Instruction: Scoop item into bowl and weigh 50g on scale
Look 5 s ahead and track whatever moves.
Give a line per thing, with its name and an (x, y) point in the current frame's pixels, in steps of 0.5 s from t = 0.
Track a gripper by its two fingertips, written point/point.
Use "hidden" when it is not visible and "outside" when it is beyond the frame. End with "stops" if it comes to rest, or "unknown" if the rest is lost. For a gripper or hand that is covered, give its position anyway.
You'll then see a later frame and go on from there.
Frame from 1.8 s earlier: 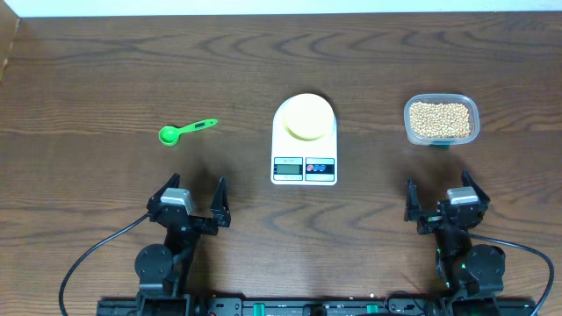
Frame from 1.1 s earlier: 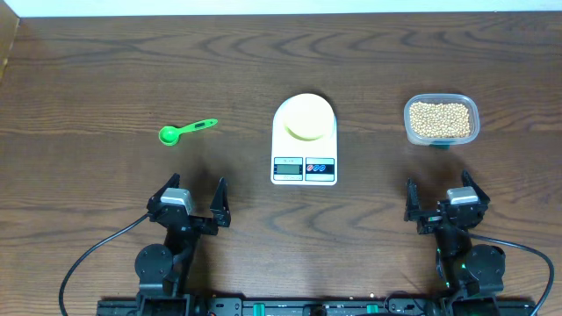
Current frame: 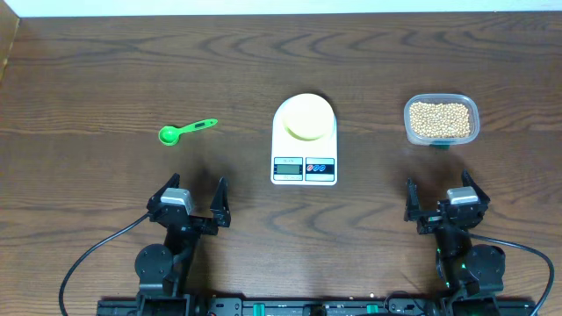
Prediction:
robot's left gripper: (180, 175)/(224, 181) (180, 175)/(224, 181) (180, 175)/(224, 181) (180, 175)/(224, 181) (180, 175)/(224, 181) (180, 175)/(223, 181) (180, 176)/(223, 181) (161, 133)/(211, 136) (167, 88)/(218, 96) (177, 130)/(224, 133) (149, 107)/(193, 97)
robot's right gripper: (409, 179)/(459, 172) (409, 179)/(459, 172) (409, 179)/(459, 172) (409, 179)/(459, 172) (409, 179)/(459, 172) (409, 179)/(459, 172) (410, 179)/(460, 172) (437, 163)/(493, 161) (457, 127)/(532, 105) (380, 79)/(423, 67) (350, 82)/(373, 63)

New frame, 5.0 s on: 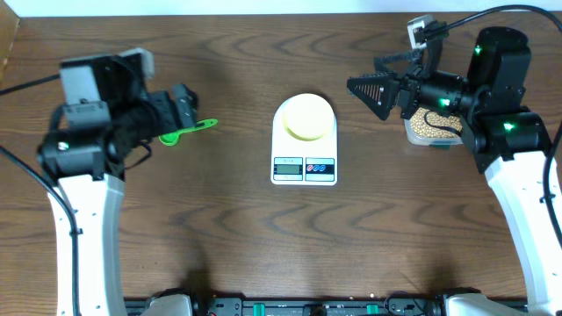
green measuring scoop: (185, 131) (185, 131) (185, 131) (185, 131) (181, 132) (174, 135) (178, 124) (218, 106) (277, 113) (302, 121) (306, 118)
robot's left gripper: (149, 107)/(193, 97) (142, 117)/(183, 104) (121, 126)/(164, 114) (136, 146)/(174, 135) (125, 148)/(160, 135) (134, 152)/(159, 142) (156, 148)/(157, 147) (190, 94)/(191, 94) (262, 114)/(263, 114) (282, 108)/(283, 108) (285, 106)/(286, 107)
robot's right gripper: (350, 82)/(373, 63) (326, 107)/(370, 78) (332, 113)/(381, 85) (336, 124)/(385, 104) (335, 124)/(384, 105) (335, 123)/(384, 103) (334, 120)/(383, 101) (324, 110)/(371, 97) (306, 117)/(333, 106) (306, 123)/(325, 116) (312, 120)/(320, 118)

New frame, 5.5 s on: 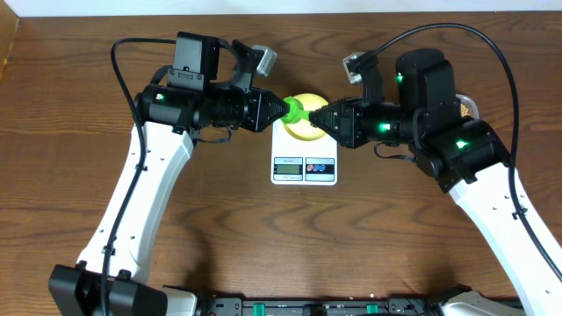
green measuring scoop: (309, 115) (342, 112) (362, 111) hidden hidden hidden hidden hidden hidden hidden hidden
robot's left gripper: (287, 107)/(288, 107) (279, 104)/(297, 110) (276, 147)/(300, 156) (310, 175)/(330, 187) (313, 164)/(333, 178) (312, 163)/(332, 177) (312, 172)/(331, 186) (314, 169)/(334, 183) (308, 162)/(329, 176) (254, 157)/(281, 169) (237, 153)/(282, 173)
robot's right gripper: (312, 116)/(316, 115) (321, 115)/(321, 115) (390, 112)/(390, 112) (424, 115)/(424, 115) (425, 124)/(425, 124) (425, 124)/(425, 124) (425, 124)/(425, 124) (426, 123)/(426, 123) (430, 122)/(430, 122) (449, 123)/(449, 123) (457, 126)/(457, 126)

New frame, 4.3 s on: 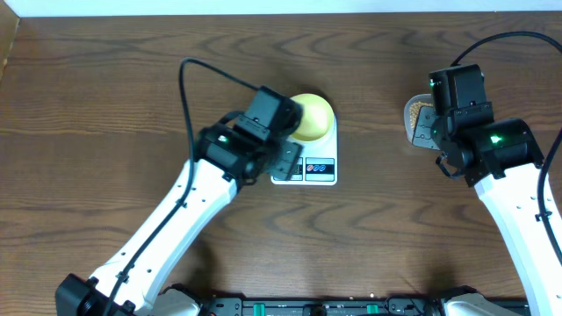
green measuring scoop: hidden hidden hidden hidden hidden hidden hidden (456, 127) (461, 128) (462, 117) (463, 105)
robot's left gripper: (269, 146)/(296, 158) (239, 151)/(283, 171) (237, 153)/(282, 174) (251, 161)/(294, 183) (241, 163)/(285, 193) stops
robot's right gripper: (440, 123)/(440, 123) (460, 123)/(460, 123) (459, 133)/(459, 133) (467, 116)/(467, 116) (458, 116)/(458, 116) (448, 123)/(448, 123) (443, 134)/(443, 134) (452, 132)/(452, 132) (463, 129)/(463, 129) (472, 121)/(472, 121) (472, 110)/(472, 110)

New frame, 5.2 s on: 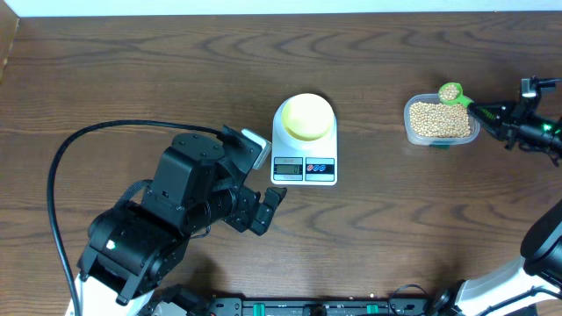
green measuring scoop: (464, 101) (389, 94) (353, 95) (324, 99) (320, 111) (319, 114) (316, 107) (312, 105) hidden hidden hidden
robot's right gripper: (469, 106)/(469, 106) (396, 98)/(396, 98) (343, 92)/(343, 92) (332, 104)/(332, 104) (318, 115)/(318, 115) (324, 117)/(324, 117) (318, 114)/(318, 114) (313, 117)/(313, 117) (316, 108)/(316, 108) (395, 96)/(395, 96) (462, 96)/(462, 96)

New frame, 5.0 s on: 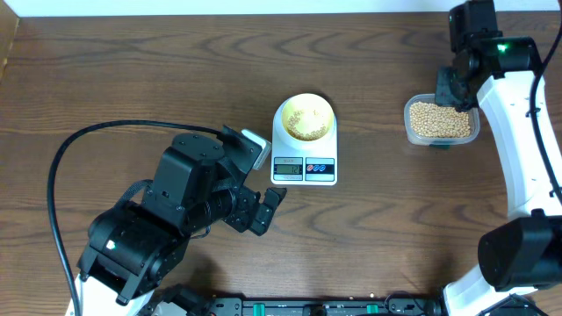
green measuring scoop: hidden hidden hidden hidden hidden hidden (448, 121) (454, 118) (460, 113) (428, 105) (378, 102)
robot's right gripper: (462, 96)/(462, 96) (449, 118)/(449, 118) (451, 126)/(451, 126) (445, 128)/(445, 128) (446, 129)/(446, 129) (448, 128)/(448, 128) (447, 123)/(447, 123) (464, 120)/(464, 120) (465, 118)/(465, 118) (449, 107)/(449, 107) (384, 107)/(384, 107)

